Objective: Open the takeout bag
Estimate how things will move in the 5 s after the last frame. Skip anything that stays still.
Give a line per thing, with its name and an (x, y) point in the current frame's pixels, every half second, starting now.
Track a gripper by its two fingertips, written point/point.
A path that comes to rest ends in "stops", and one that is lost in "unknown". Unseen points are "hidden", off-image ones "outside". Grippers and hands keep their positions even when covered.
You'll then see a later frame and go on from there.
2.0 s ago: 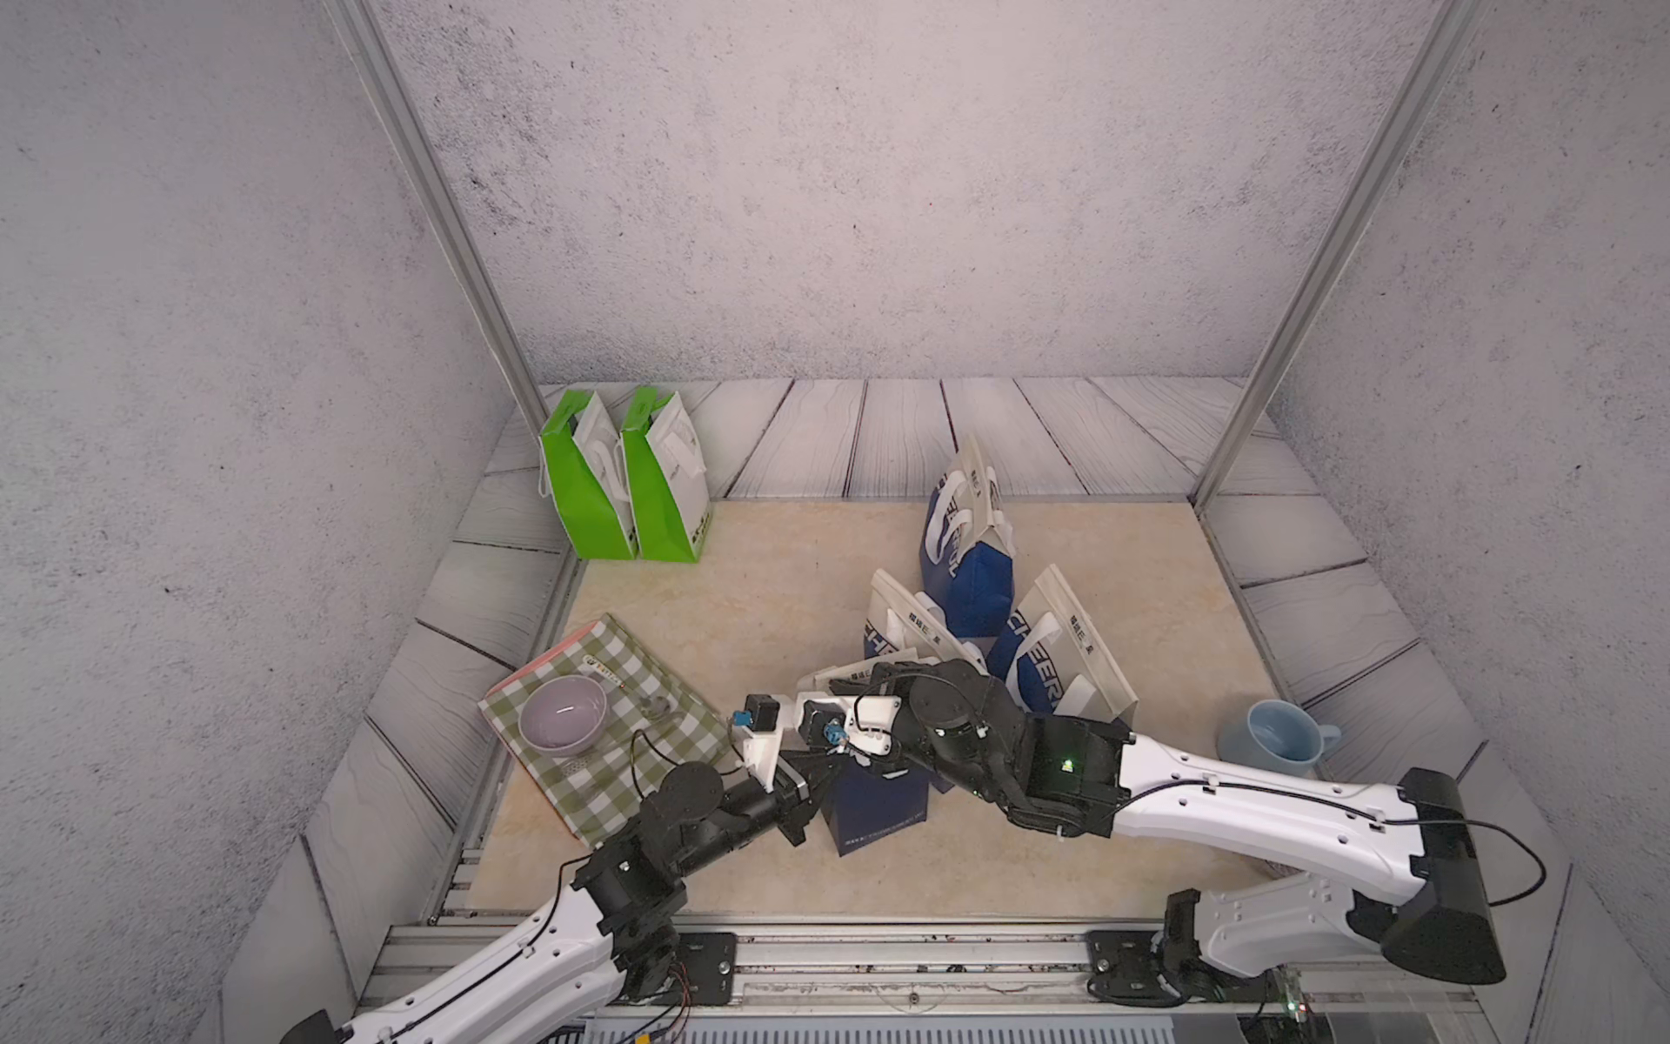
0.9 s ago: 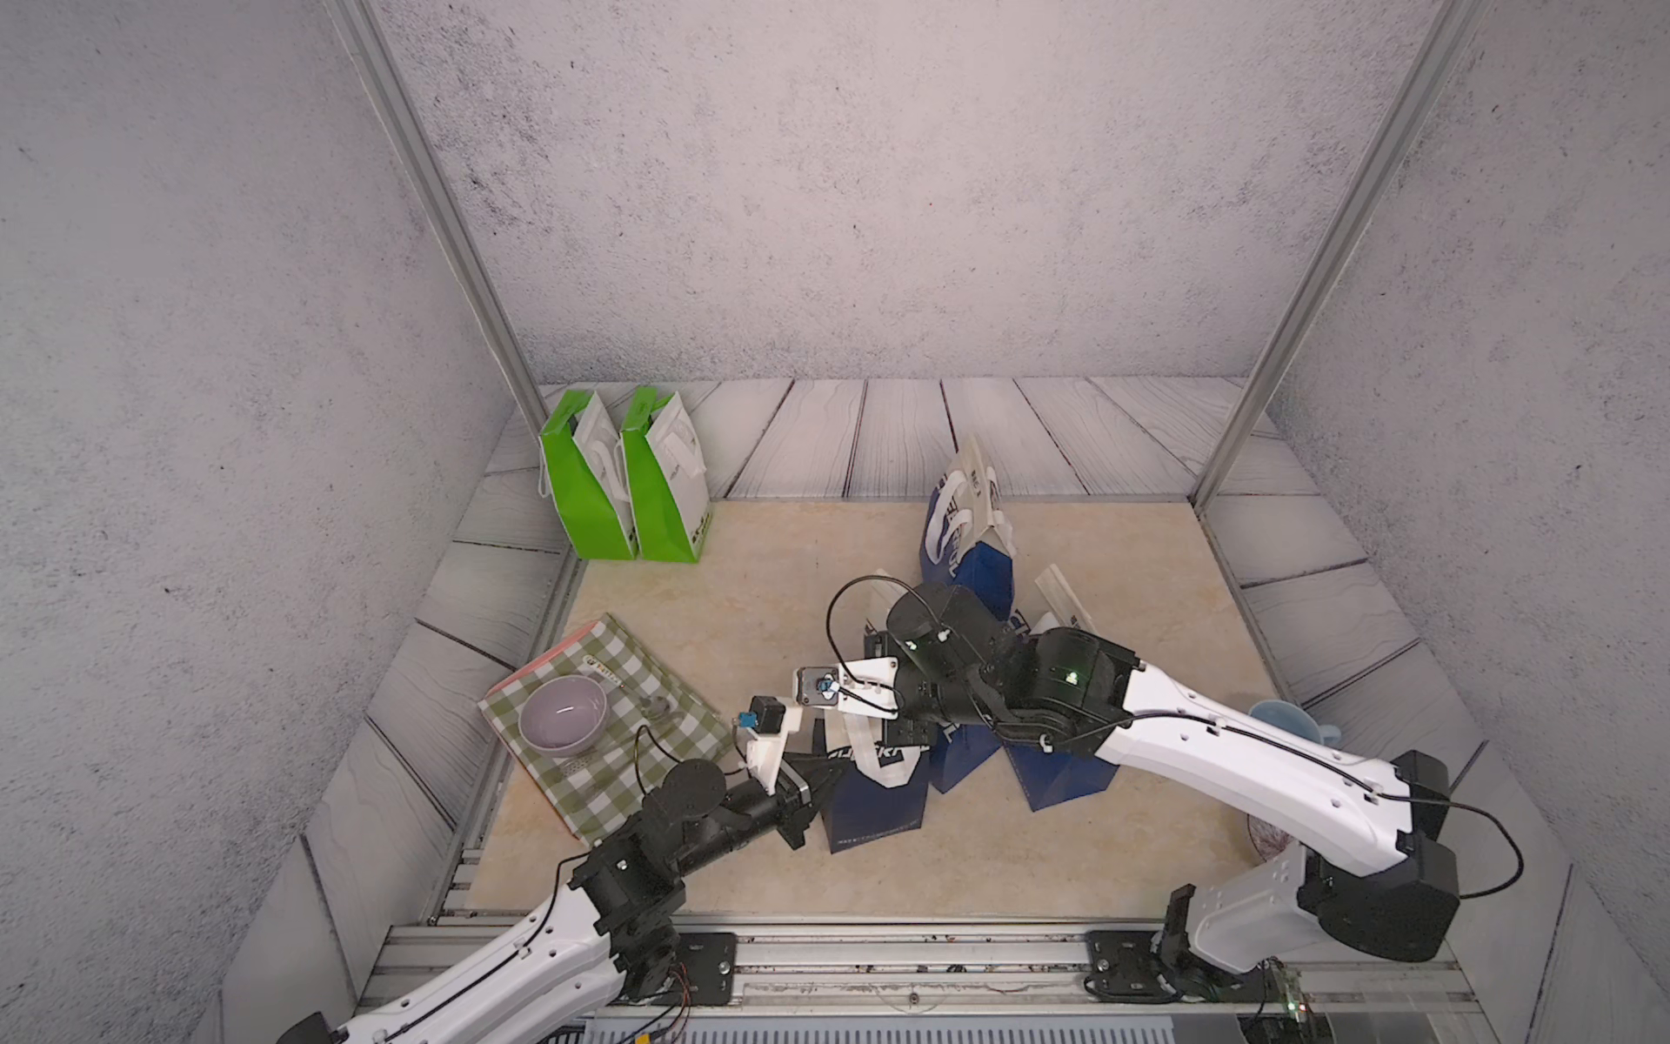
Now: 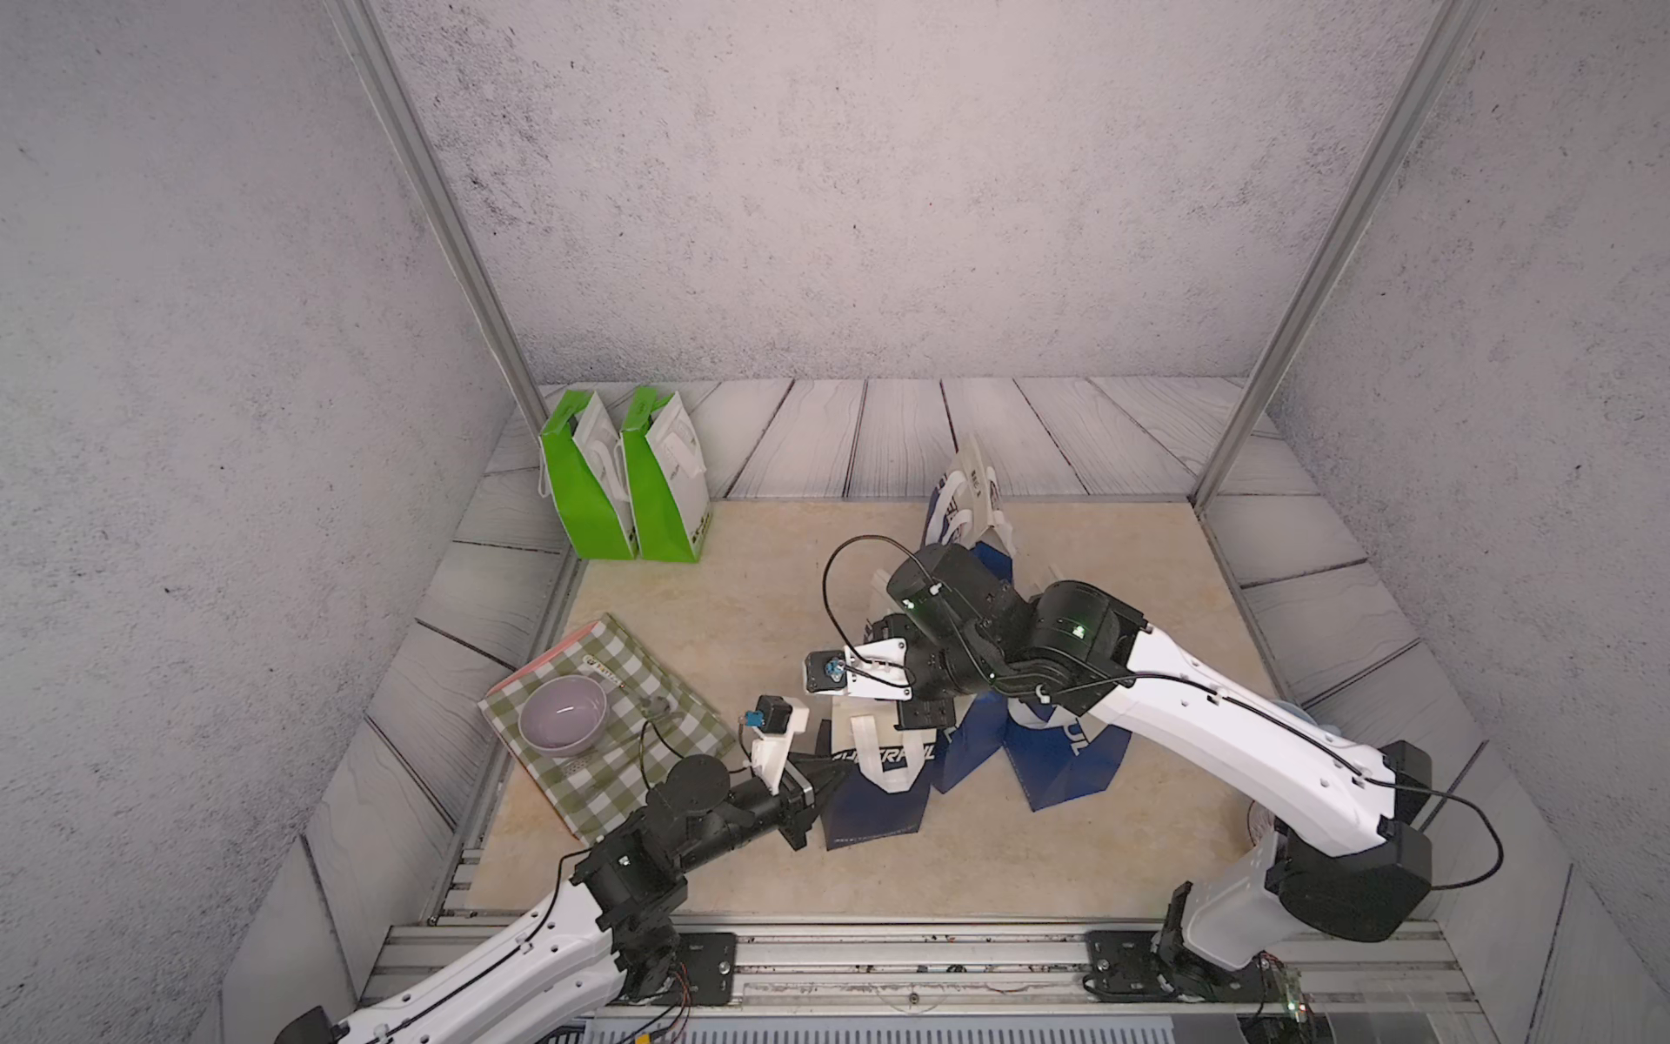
robot's right gripper: (860, 684)/(860, 683) (858, 684)/(858, 683) (858, 695)/(857, 669) (896, 720)/(896, 690) (884, 716)/(884, 686) (878, 714)/(878, 687) (889, 710)/(892, 682) (889, 713)/(891, 689) (881, 708)/(882, 685) (879, 685)/(880, 671) (878, 670)/(878, 669)

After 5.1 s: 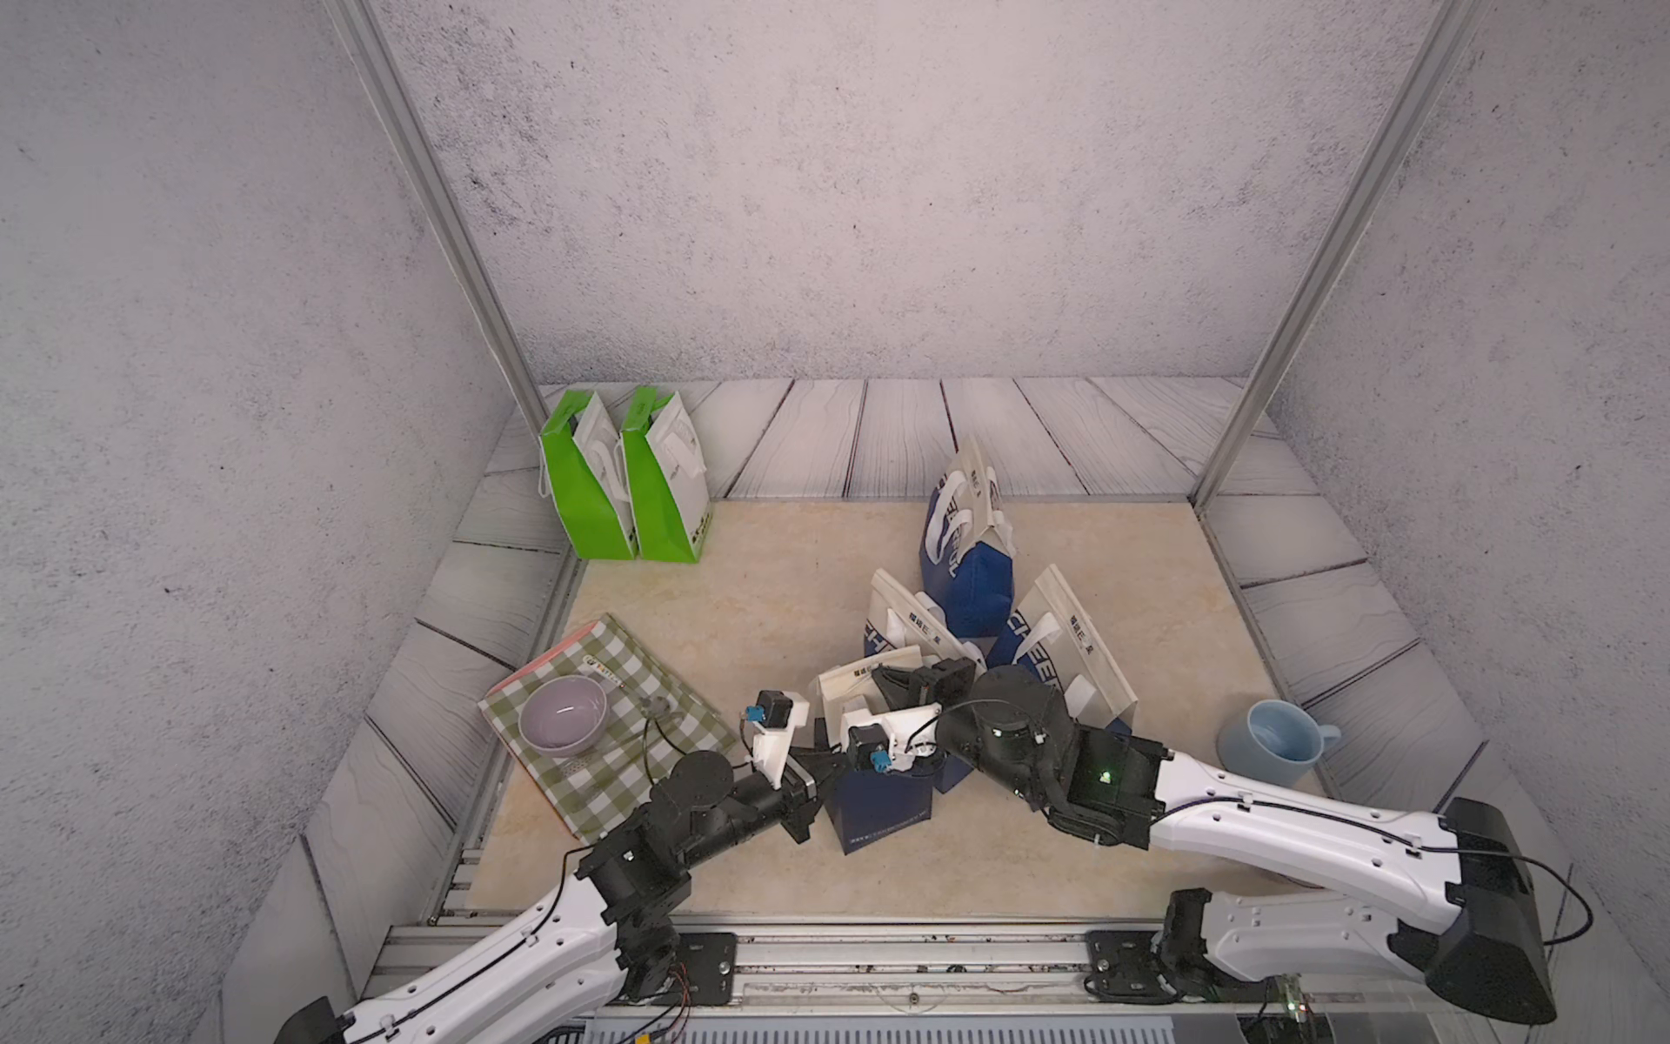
robot's right gripper: (878, 669)/(878, 669) (880, 665)/(880, 664) (881, 695)/(882, 674) (879, 716)/(877, 686) (878, 711)/(877, 682) (874, 692)/(874, 666) (874, 678)/(874, 666) (873, 667)/(873, 667) (877, 659)/(877, 658) (874, 643)/(874, 643) (864, 630)/(864, 617)

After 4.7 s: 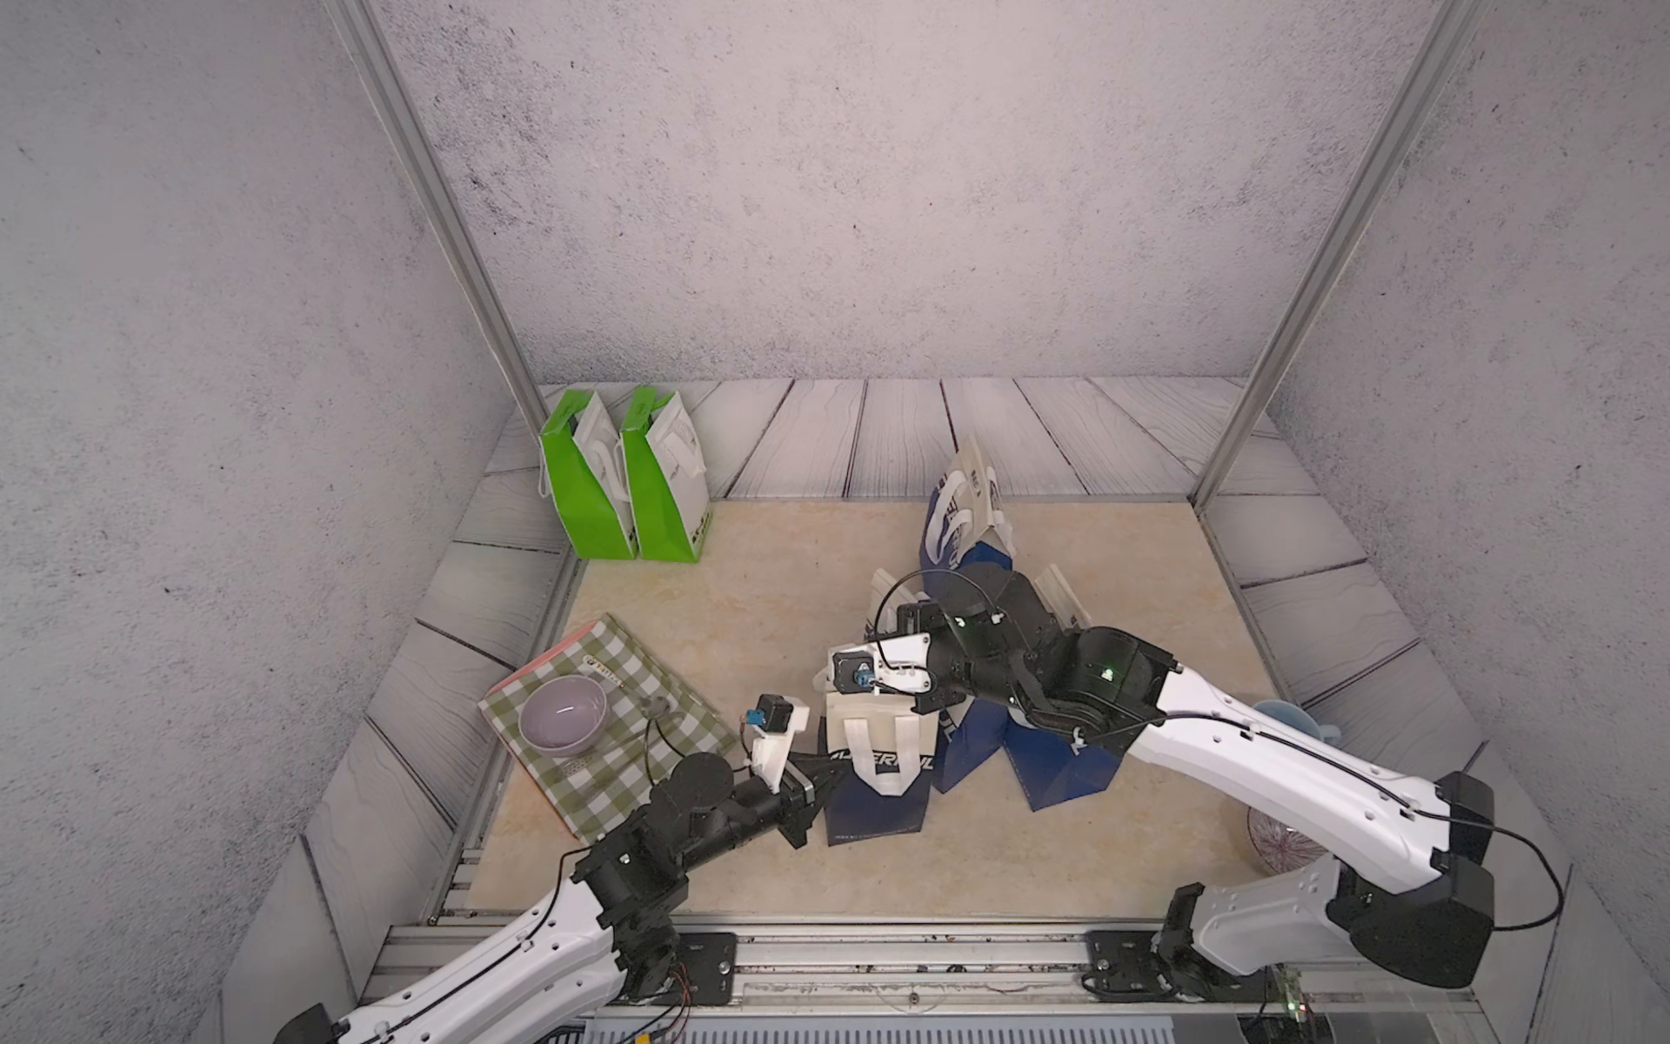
dark navy and beige takeout bag: (877, 754) (874, 760) (861, 752) (841, 720) (774, 590) (736, 510) (736, 486) (736, 472) stops
robot's left gripper: (848, 762)/(849, 763) (838, 740)/(859, 760) (862, 726)/(864, 727) (822, 675)/(824, 677) (747, 510)/(749, 510) (723, 432)/(725, 432) (727, 426)/(729, 426) (717, 440)/(739, 439) (685, 468)/(722, 463) (726, 633)/(753, 632) (741, 692)/(764, 692)
robot's right gripper: (874, 638)/(874, 637) (863, 621)/(865, 601) (893, 611)/(901, 585) (944, 625)/(957, 601) (978, 648)/(991, 626) (999, 668)/(1013, 646) (1007, 684)/(1021, 661) (1011, 689)/(1025, 666) (984, 686)/(1008, 653) (917, 630)/(950, 598) (913, 637)/(928, 623)

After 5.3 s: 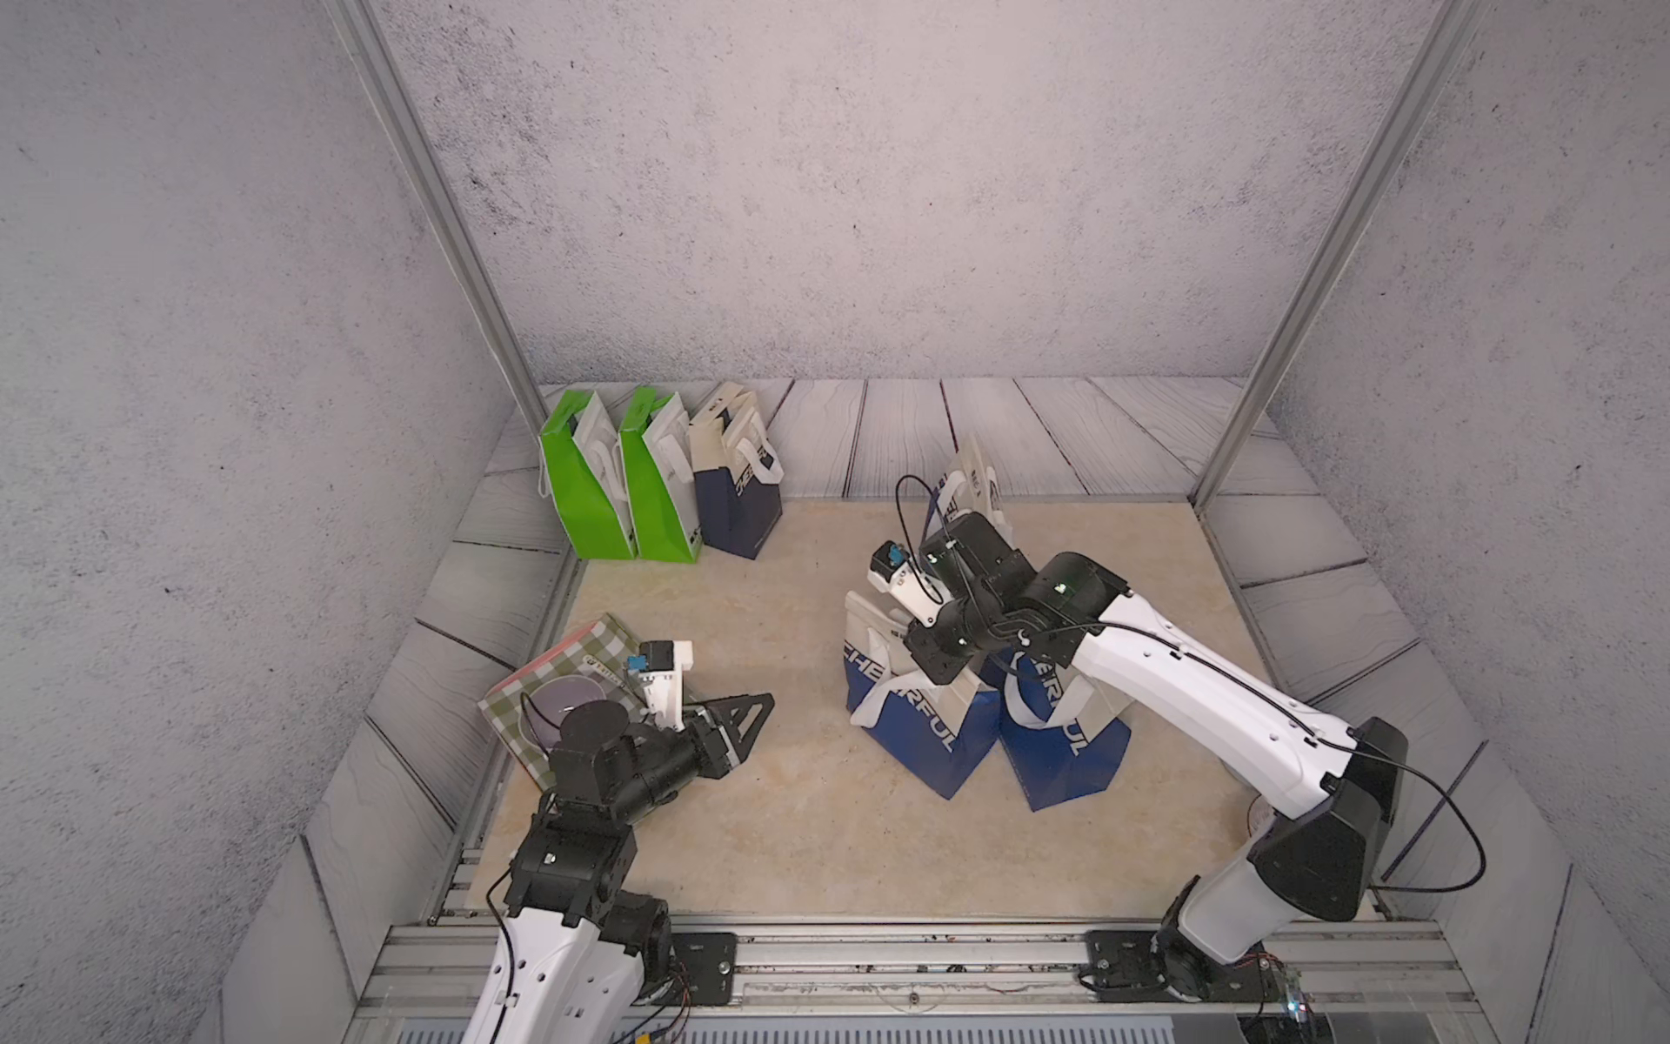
bright blue and beige takeout bag: (918, 697) (904, 736) (898, 760) (904, 758) (905, 751) (906, 736) (908, 723) stops
robot's left gripper: (751, 699)/(772, 698) (788, 719)/(809, 727) (816, 726)/(838, 738) (845, 757)/(859, 770) (856, 762)/(857, 763) (873, 743)/(874, 744) (882, 726)/(883, 726) stops
robot's right gripper: (906, 645)/(907, 644) (888, 701)/(890, 694) (907, 715)/(916, 675) (906, 684)/(921, 643) (887, 741)/(892, 689) (874, 739)/(878, 700) (874, 718)/(878, 689) (865, 695)/(871, 669) (860, 677)/(866, 656) (860, 665)/(861, 664) (864, 662)/(864, 661)

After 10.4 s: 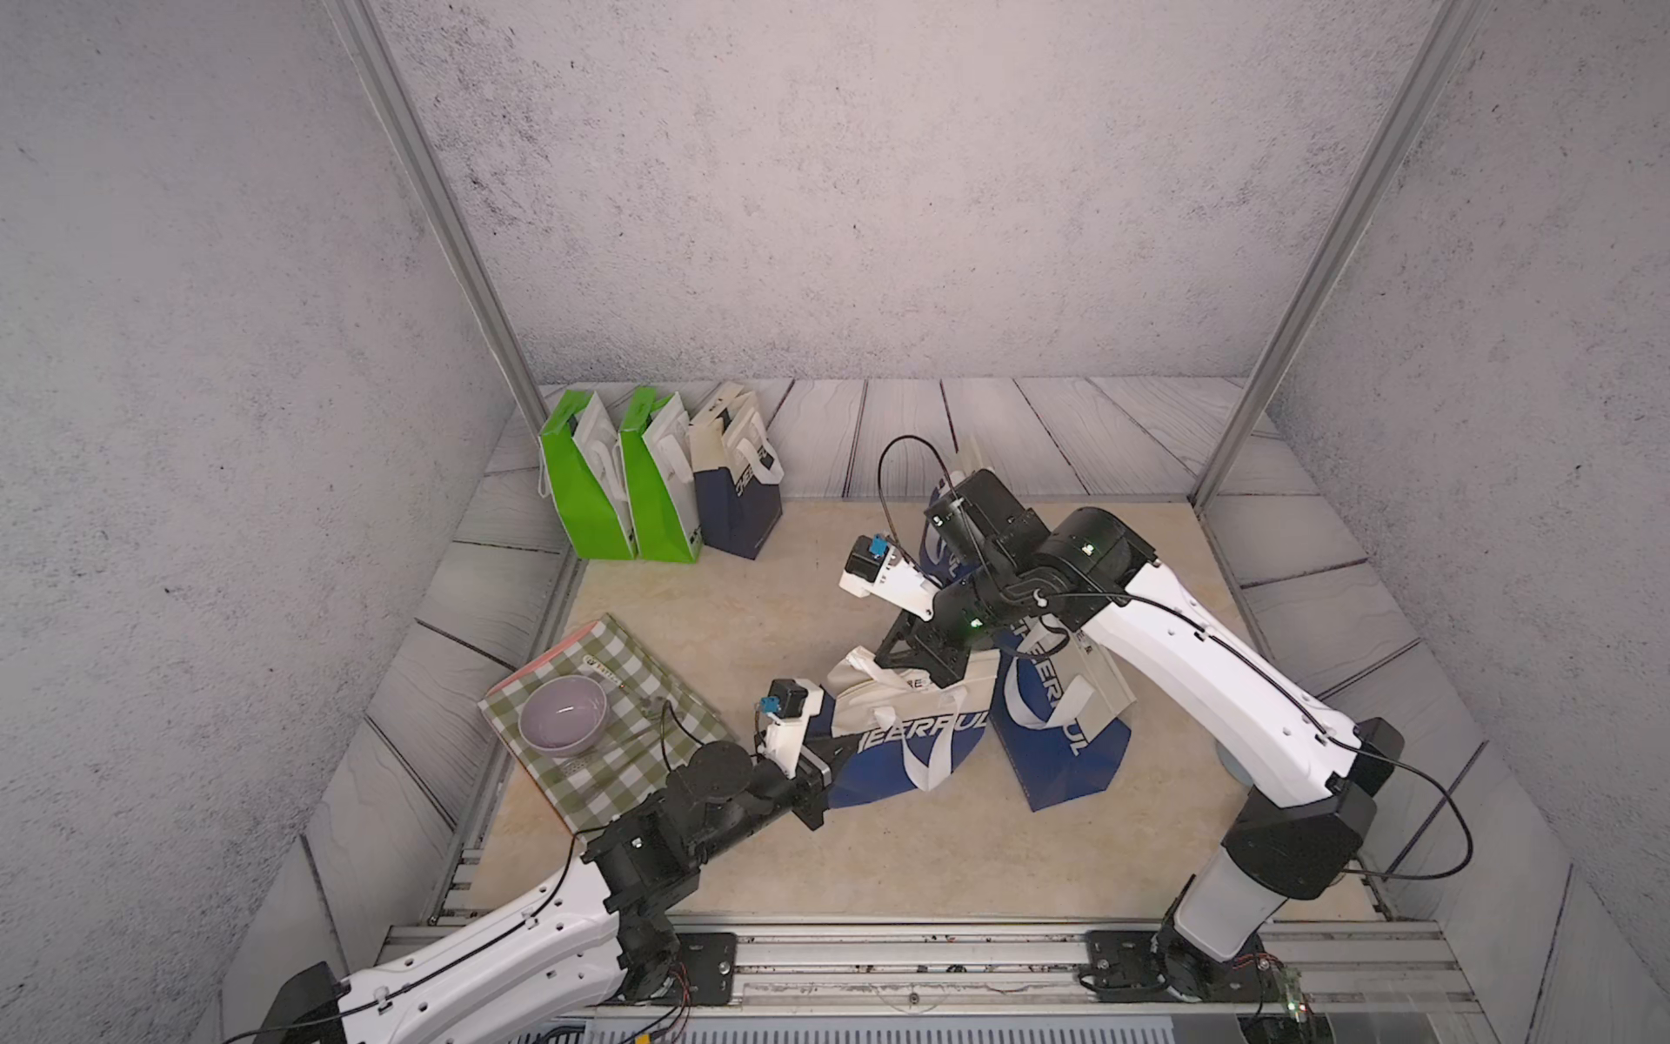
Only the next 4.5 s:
robot's right gripper: (880, 662)/(880, 661) (883, 646)/(884, 646) (912, 727)/(917, 689) (890, 730)/(893, 687) (879, 707)/(881, 678) (872, 687)/(873, 671) (870, 673)/(870, 673) (873, 662)/(874, 661) stops

